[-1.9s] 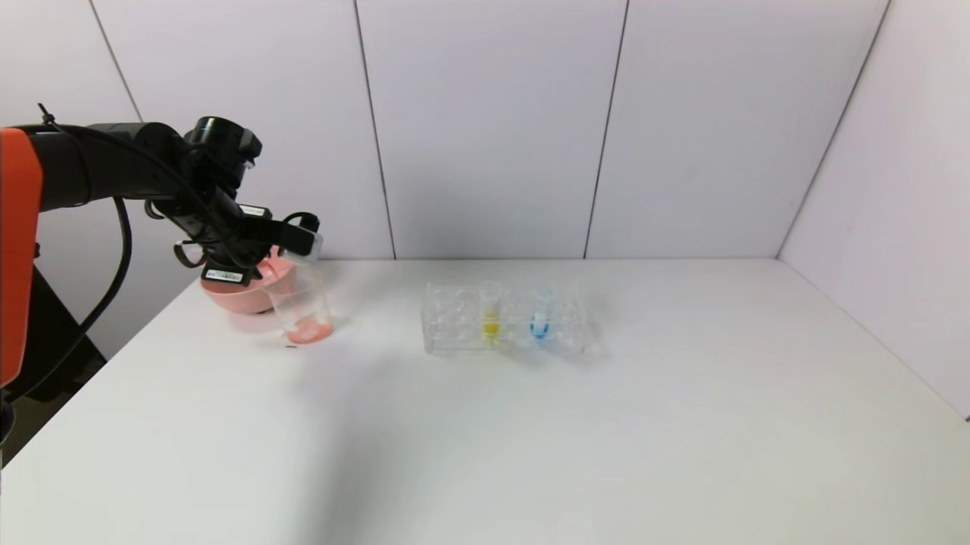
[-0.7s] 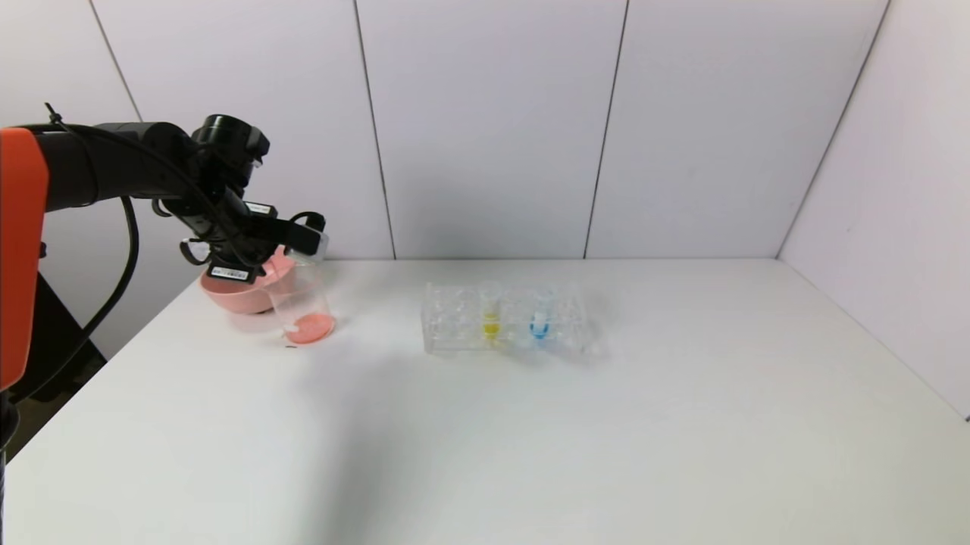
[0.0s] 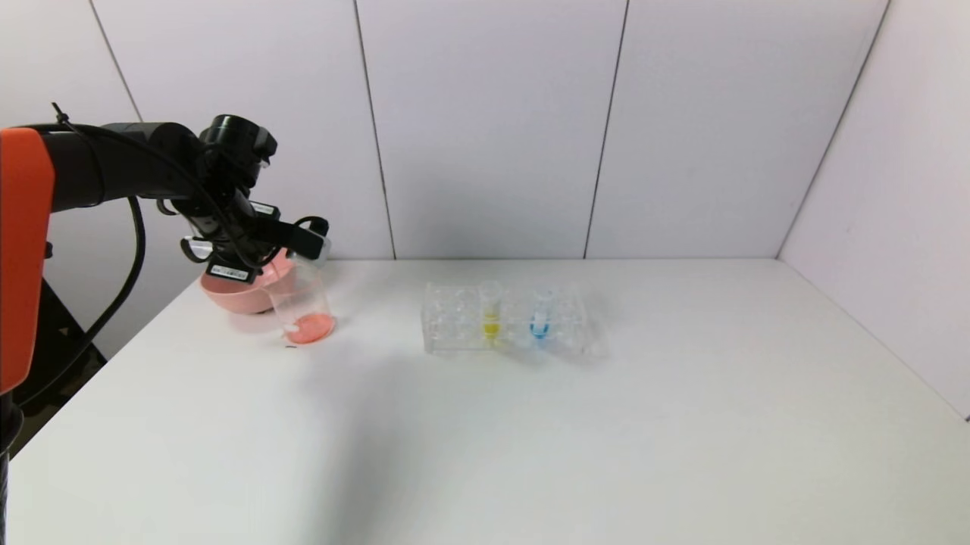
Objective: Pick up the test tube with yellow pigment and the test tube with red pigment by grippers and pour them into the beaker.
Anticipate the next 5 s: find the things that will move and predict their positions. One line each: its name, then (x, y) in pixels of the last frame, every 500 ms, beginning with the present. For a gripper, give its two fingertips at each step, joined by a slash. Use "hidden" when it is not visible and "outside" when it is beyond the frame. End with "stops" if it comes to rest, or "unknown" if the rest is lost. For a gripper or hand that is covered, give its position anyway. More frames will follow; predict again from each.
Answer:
test tube with red pigment: (258, 244) (258, 242) (256, 241) (255, 238) (252, 230) (247, 213) (235, 193) (220, 173) (225, 191) (236, 217) (231, 238)
robot's left gripper: (265, 252)/(259, 268) (263, 250)/(256, 266) (262, 249)/(254, 264) (258, 246)/(249, 261) (259, 235)/(251, 251) (261, 214)/(262, 231) (252, 186)/(263, 199) (218, 139)/(236, 146) (224, 154)/(241, 153) (231, 200)/(247, 199) (227, 221)/(243, 219)

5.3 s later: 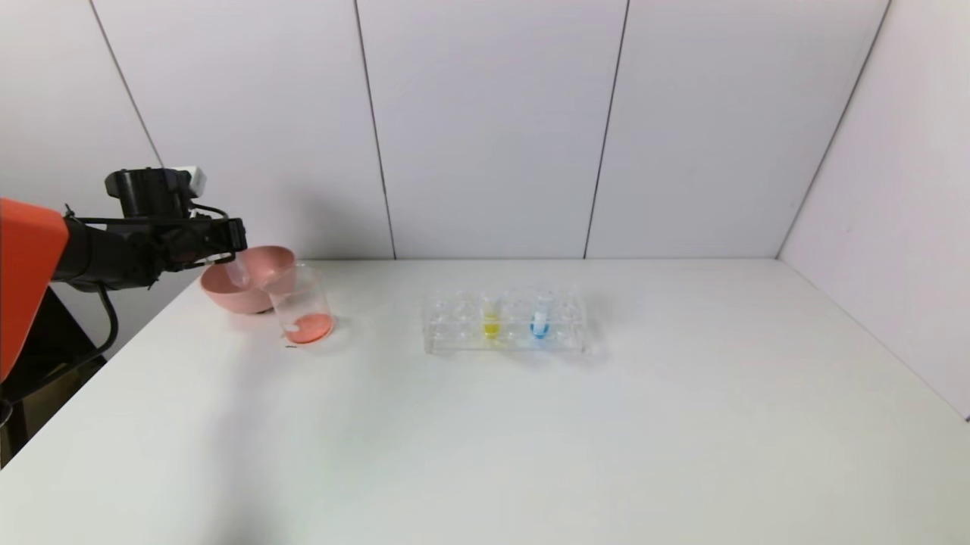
test tube with red pigment: (230, 250) (233, 255) (229, 254) (231, 253) (234, 253) (238, 257) (245, 261) (252, 264) (258, 268) (258, 270) hidden
robot's left gripper: (224, 233)/(239, 231) (225, 237)/(240, 236) (222, 236)/(237, 234) (224, 234)/(239, 232) (225, 231)/(240, 228) (227, 231)/(245, 229) (214, 231)/(264, 224) (206, 220)/(262, 212) (198, 196)/(258, 189) (201, 169)/(268, 164) (240, 197)/(313, 204)

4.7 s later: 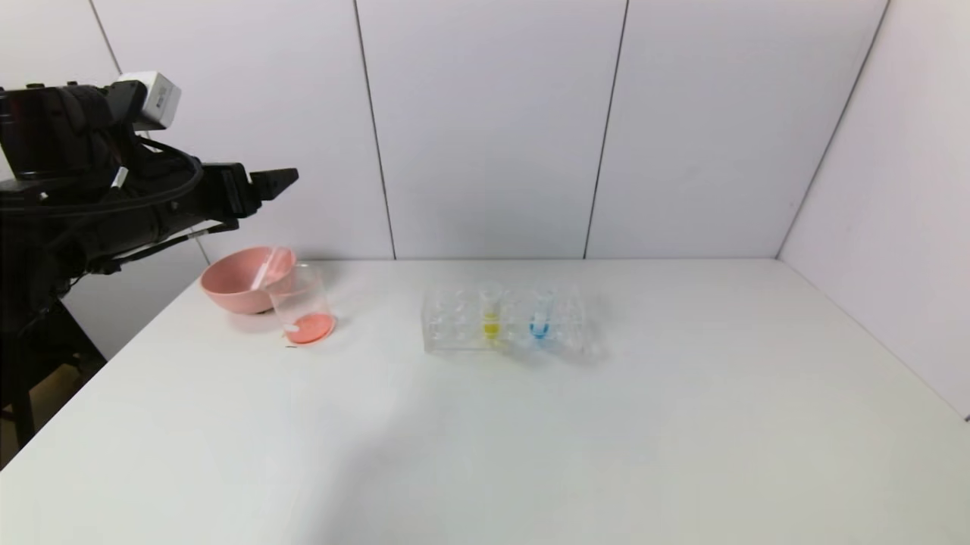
robot's left gripper: (217, 174)/(288, 173) (270, 222)/(343, 236) (326, 261)/(398, 292) (368, 289)/(443, 324) (397, 283)/(473, 312) (416, 278)/(491, 293) (435, 282)/(507, 290) (443, 291)/(511, 295) (446, 294)/(511, 298) (444, 289)/(508, 293) (445, 284)/(508, 288)

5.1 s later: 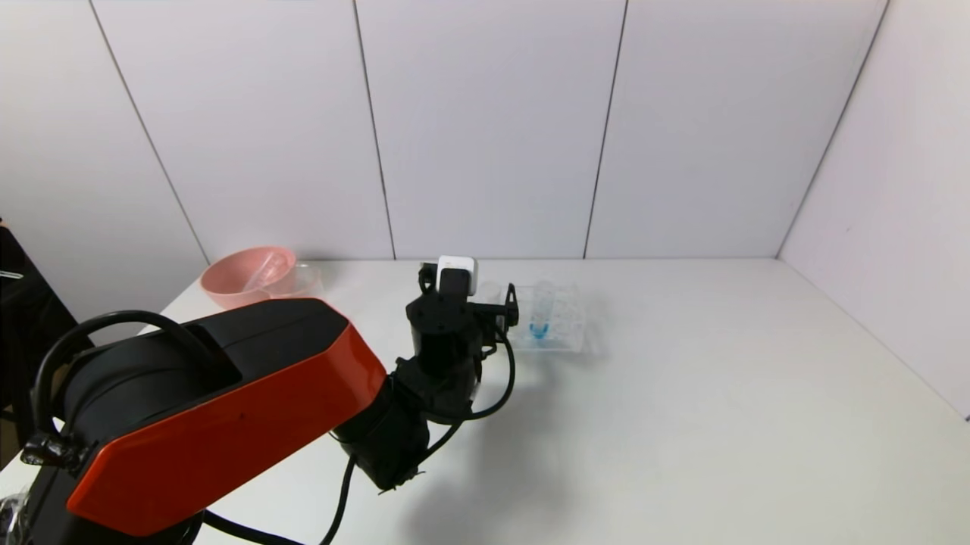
robot's left gripper: (445, 284)/(509, 288) (446, 282)/(510, 287) (456, 285)/(520, 290) (460, 286)/(524, 292) (464, 287)/(524, 293) (485, 290)/(502, 292) (486, 290)/(501, 292) (485, 286)/(501, 288) (484, 268)/(499, 270) (485, 255)/(502, 257) (477, 227)/(495, 230)

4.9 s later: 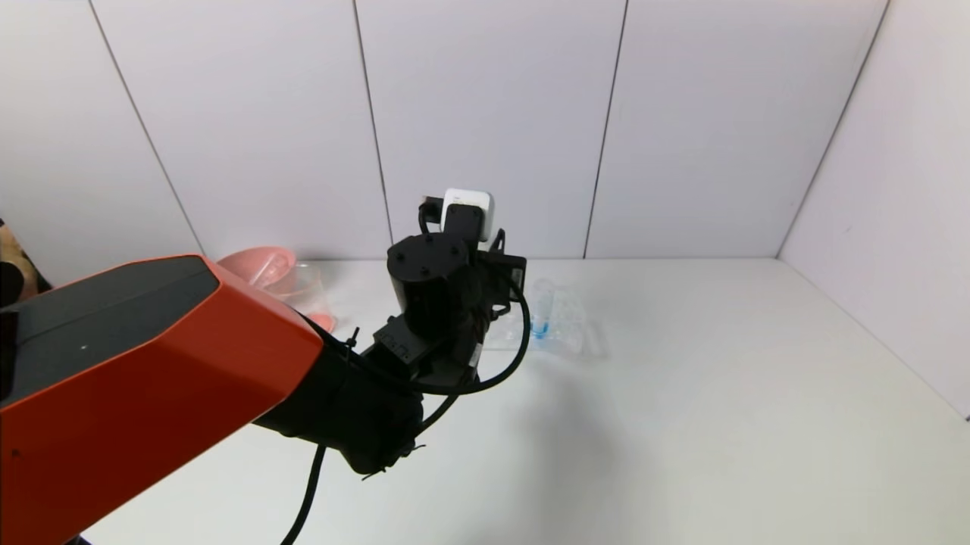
test tube with yellow pigment: hidden (443, 238) (400, 219) (348, 203) (308, 201) (254, 201) (212, 203) (207, 216) (208, 231) (206, 246) (192, 245)
robot's left gripper: (481, 233)/(499, 235) (455, 212)/(473, 215) (391, 189)/(410, 192) (341, 175)/(359, 177) (299, 179)/(316, 180) (243, 178)/(260, 178) (200, 177)/(217, 177) (192, 194)/(209, 194) (200, 208)/(216, 208) (207, 220)/(221, 222) (194, 218)/(207, 222)

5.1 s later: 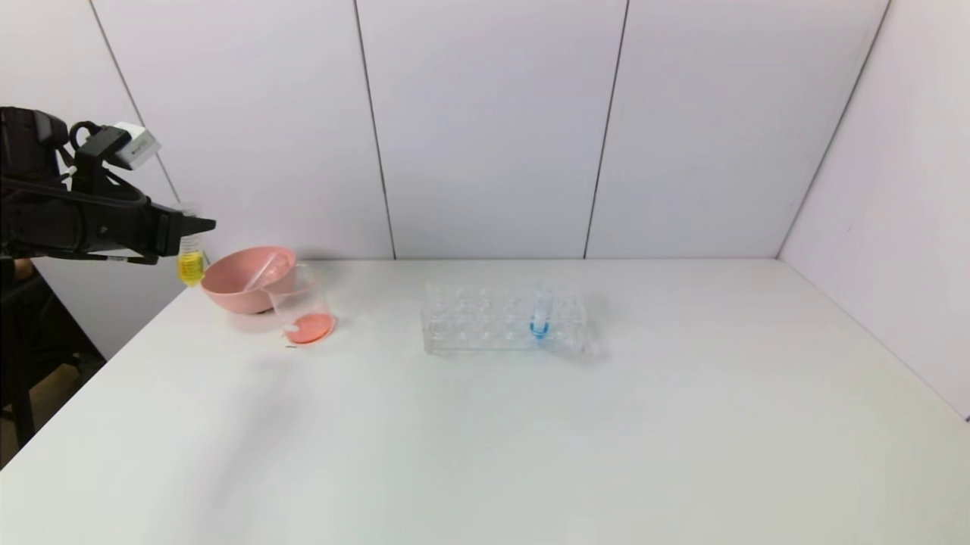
test tube with yellow pigment: (189, 245) (184, 248) (178, 248) (176, 248) (176, 246) (177, 245) (189, 248) (202, 250) (211, 252) stops
robot's left gripper: (193, 219)/(207, 223) (193, 220)/(205, 226) (189, 225)/(200, 232) (189, 223)/(200, 231) (189, 219)/(198, 229) (197, 225)/(203, 237) (209, 232)/(213, 245) (231, 238)/(232, 252) (237, 241)/(237, 255) (241, 249)/(240, 263) (245, 252)/(245, 266)

